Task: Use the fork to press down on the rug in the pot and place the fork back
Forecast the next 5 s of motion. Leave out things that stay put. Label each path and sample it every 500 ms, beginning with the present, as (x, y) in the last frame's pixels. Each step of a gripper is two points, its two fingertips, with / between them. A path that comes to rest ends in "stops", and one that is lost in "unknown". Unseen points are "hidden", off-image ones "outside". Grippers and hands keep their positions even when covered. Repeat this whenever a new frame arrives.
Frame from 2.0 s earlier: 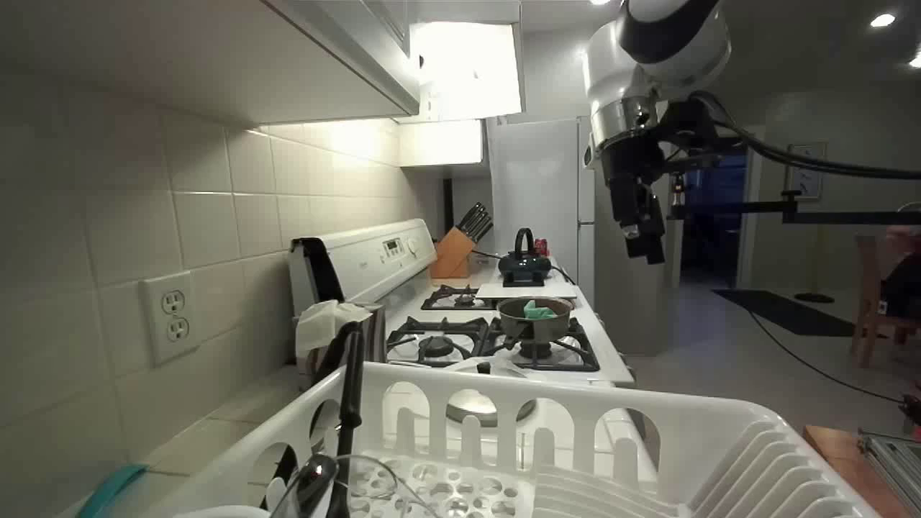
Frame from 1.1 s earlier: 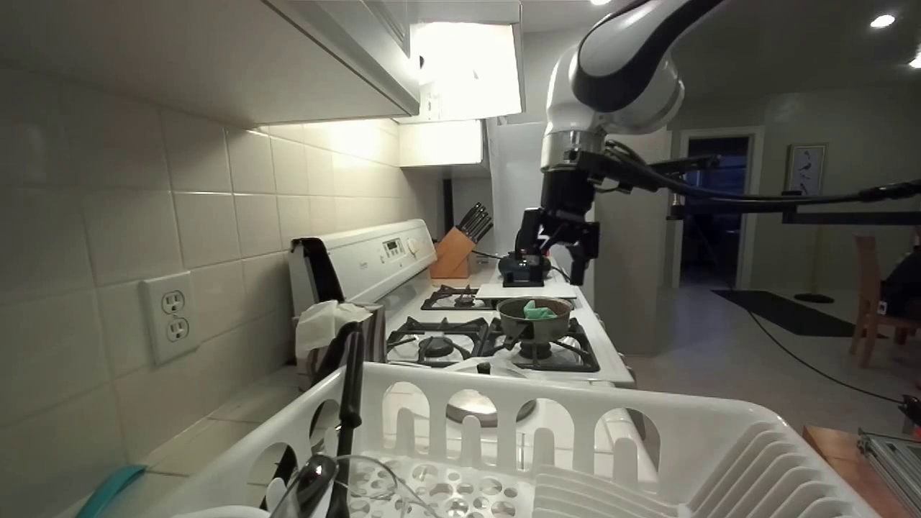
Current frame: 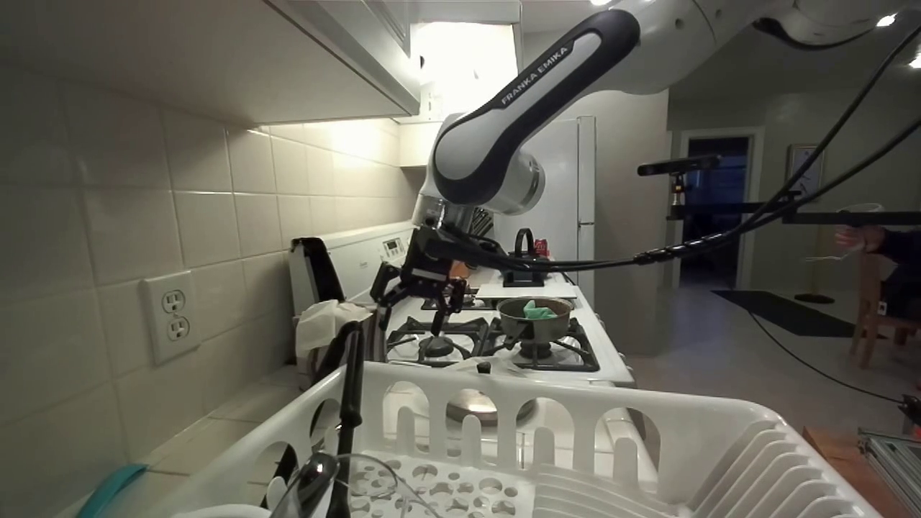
gripper: (434, 335)/(386, 331) (425, 353)/(376, 348) (383, 370)/(330, 361) (367, 398)/(308, 386) (372, 395)/(315, 382) (367, 410)/(317, 394) (358, 419)/(317, 407) (371, 425)/(329, 416) (360, 433)/(336, 428) (344, 431)/(339, 430) (343, 434)/(337, 433)

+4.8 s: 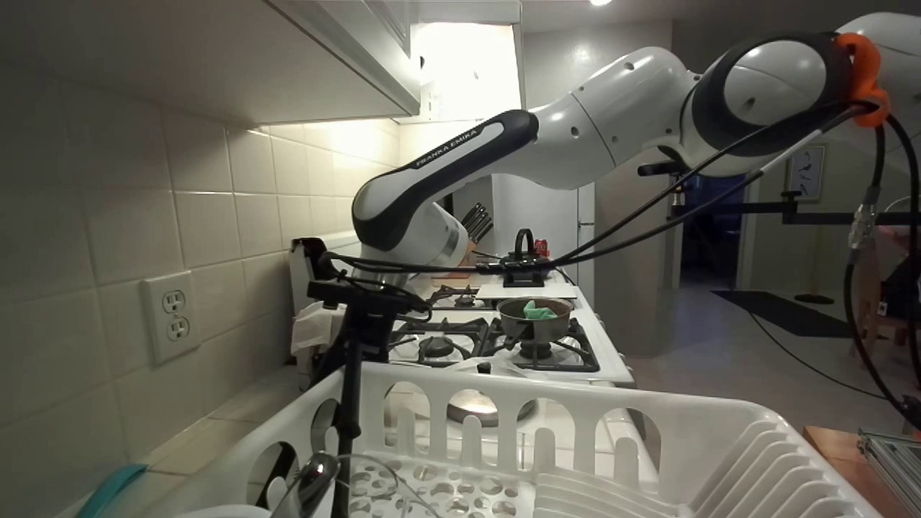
metal fork: hidden (282, 417) (263, 417) (279, 382) (309, 353) (345, 309) (383, 298) (439, 289) (495, 280) (545, 271) (576, 266)
gripper: (347, 435)/(341, 434) (309, 410)/(304, 408) (281, 400)/(276, 397) (304, 364)/(299, 361) (316, 336)/(310, 334) (350, 298)/(345, 297) (403, 286)/(397, 285) (494, 232)/(489, 231) (521, 245)/(516, 244) (552, 243)/(548, 242) (595, 231)/(590, 231)

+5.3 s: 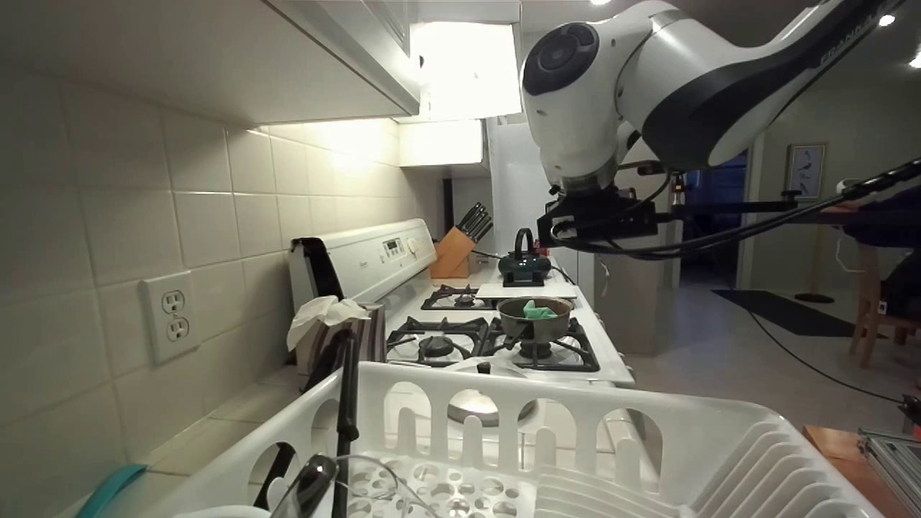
metal fork: (589, 266) (591, 249) (585, 253) (553, 264) (553, 273) (553, 281) (552, 286) (550, 286) (548, 285) (538, 288) (528, 292)
gripper: (594, 229)/(590, 229) (584, 221)/(580, 222) (580, 217)/(576, 218) (544, 226)/(540, 226) (529, 242)/(525, 242) (548, 262)/(544, 262) (552, 273)/(548, 273) (554, 276)/(550, 276) (548, 263)/(545, 263) (535, 276)/(532, 276) (527, 269)/(524, 269)

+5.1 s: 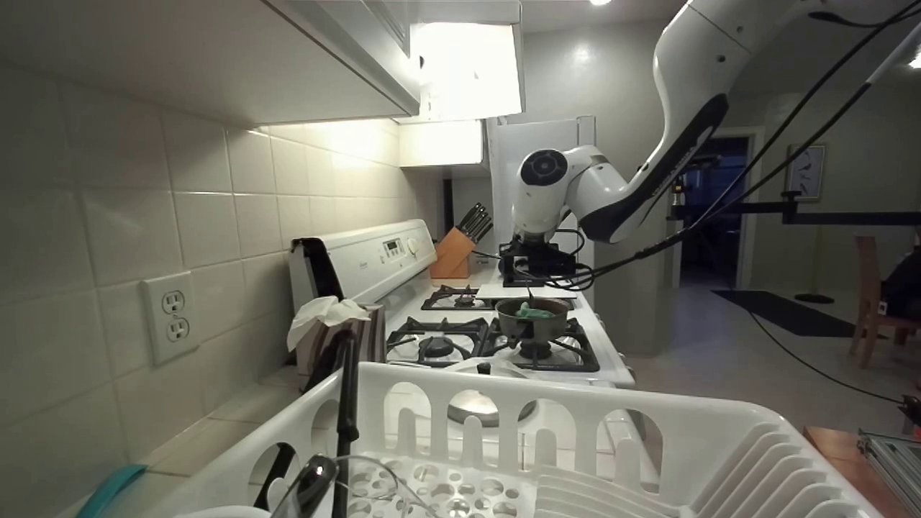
gripper: (526, 268)/(523, 268) (533, 251)/(530, 251) (540, 253)/(537, 253) (529, 266)/(526, 266) (523, 276)/(520, 276) (510, 257)/(507, 258) (511, 254)/(508, 255) (517, 268)/(514, 269) (514, 276)/(511, 276) (516, 268)/(512, 269) (527, 251)/(523, 252)

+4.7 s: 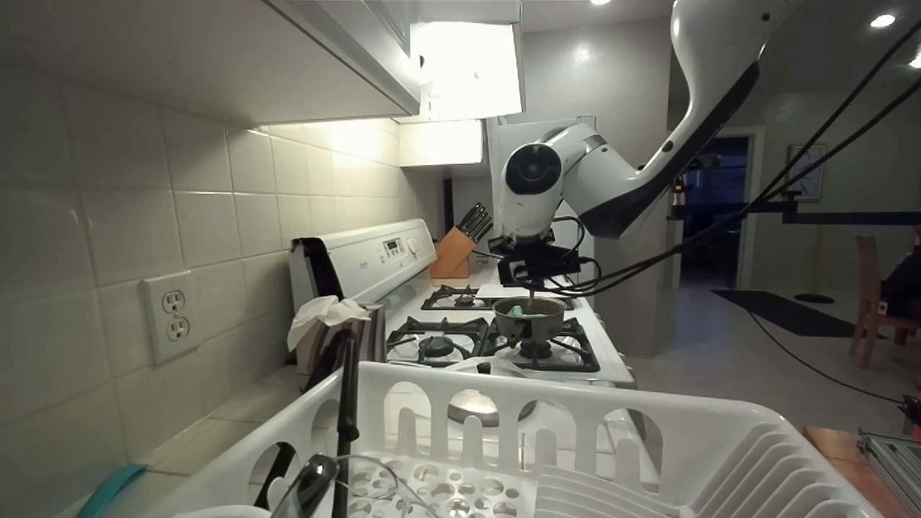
metal fork: (531, 292) (539, 290) (531, 304) (526, 286) (521, 269) (513, 257) (497, 268) (533, 329) (569, 350) (577, 329) (571, 334)
gripper: (519, 254)/(515, 255) (527, 255)/(523, 255) (522, 276)/(518, 276) (523, 279)/(520, 280) (524, 252)/(521, 252) (504, 222)/(501, 222) (485, 245)/(481, 244) (524, 313)/(520, 314) (542, 349)/(538, 350) (561, 315)/(558, 316) (545, 332)/(542, 334)

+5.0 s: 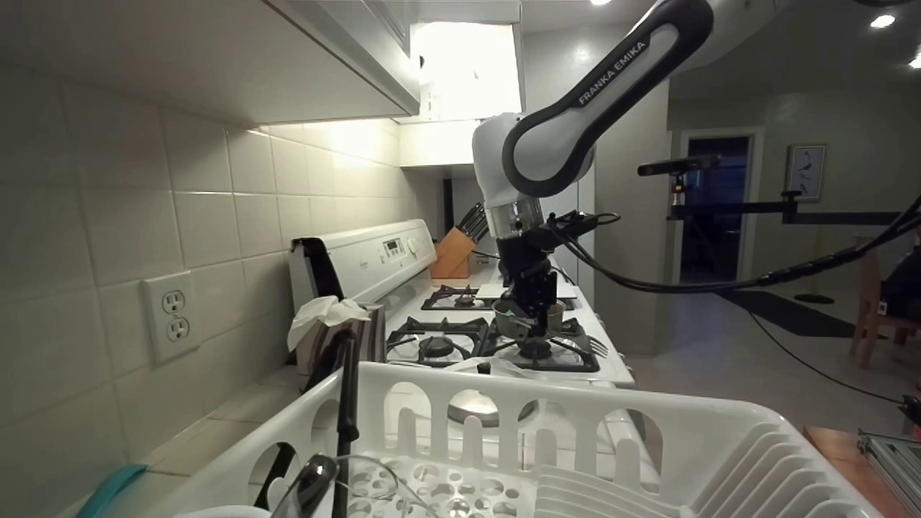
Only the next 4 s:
metal fork: (571, 334) (565, 367) (561, 373) (560, 373) (554, 374) (539, 377) (528, 378) stops
gripper: (545, 332)/(542, 334) (536, 361)/(534, 363) (533, 366)/(531, 368) (538, 361)/(536, 364) (529, 369)/(526, 372) (526, 375)/(524, 378) (533, 361)/(516, 382) (528, 317)/(498, 347) (554, 290)/(522, 310)

